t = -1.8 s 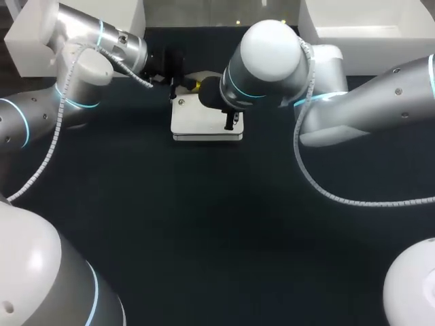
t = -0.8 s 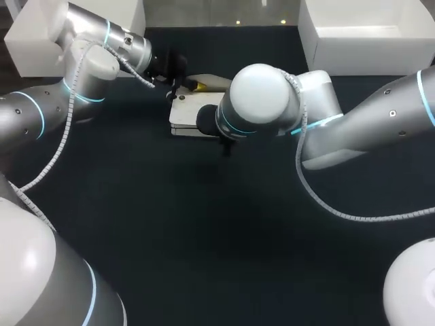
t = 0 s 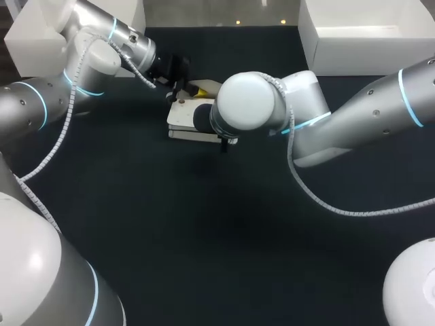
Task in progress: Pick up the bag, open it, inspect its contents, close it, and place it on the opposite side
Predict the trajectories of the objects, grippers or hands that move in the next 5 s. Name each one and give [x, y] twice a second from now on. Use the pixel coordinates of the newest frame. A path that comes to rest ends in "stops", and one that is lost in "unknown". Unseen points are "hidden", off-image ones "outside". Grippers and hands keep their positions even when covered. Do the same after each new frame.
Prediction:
robot's left gripper: [203, 89] [201, 91] [201, 93] [199, 100] [196, 89] [193, 99] [194, 108] [194, 108] [194, 105] [193, 107] [191, 110]

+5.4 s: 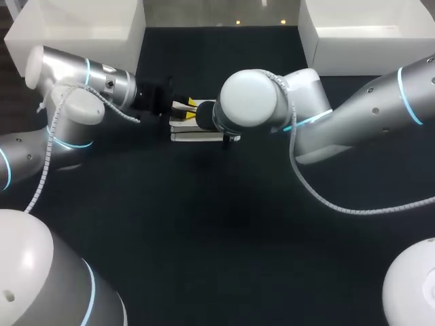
robot's left gripper: [192, 109] [196, 109] [190, 110] [193, 109] [197, 111] [191, 110] [193, 108] [190, 108] [194, 108] [193, 106] [188, 99]

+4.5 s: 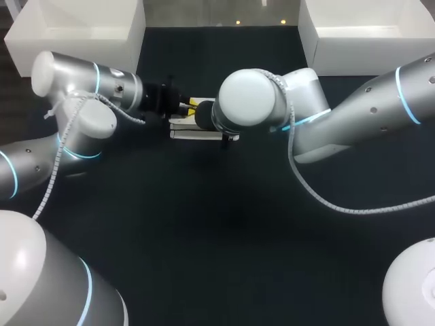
robot's left gripper: [193, 106] [188, 99] [175, 91] [162, 92] [162, 89] [163, 87] [155, 92] [155, 93] [153, 96] [157, 99] [162, 100]
robot's right gripper: [225, 122] [226, 121] [231, 106] [236, 93] [236, 90] [254, 84] [253, 91] [256, 93] [254, 92] [249, 98] [246, 103]

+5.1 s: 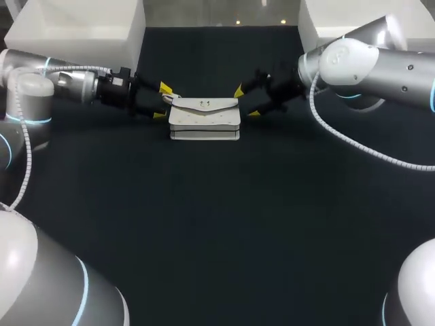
robot's left gripper: [164, 102] [171, 102] [173, 104] [173, 104] [174, 105] [174, 106] [167, 103] [165, 111] [168, 115] [171, 115] [166, 113]
robot's right gripper: [246, 104] [241, 107] [239, 106] [236, 106] [237, 106] [237, 107] [246, 106] [262, 103] [270, 103] [274, 103] [277, 101]

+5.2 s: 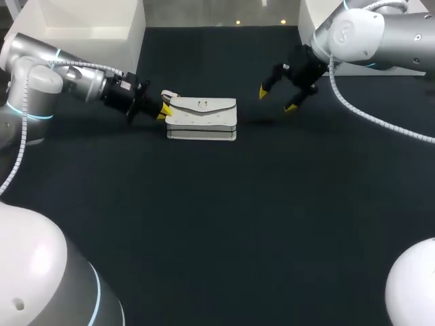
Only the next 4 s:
white flap handbag: [201, 118] [182, 114] [153, 107] [126, 106] [105, 98] [88, 96] [82, 96] [80, 96] [78, 96]
robot's left gripper: [166, 113] [149, 107] [120, 99] [92, 98] [71, 92] [51, 91] [43, 92] [40, 92] [42, 84]
robot's right gripper: [277, 101] [299, 95] [312, 92] [312, 92] [317, 88] [321, 84] stops

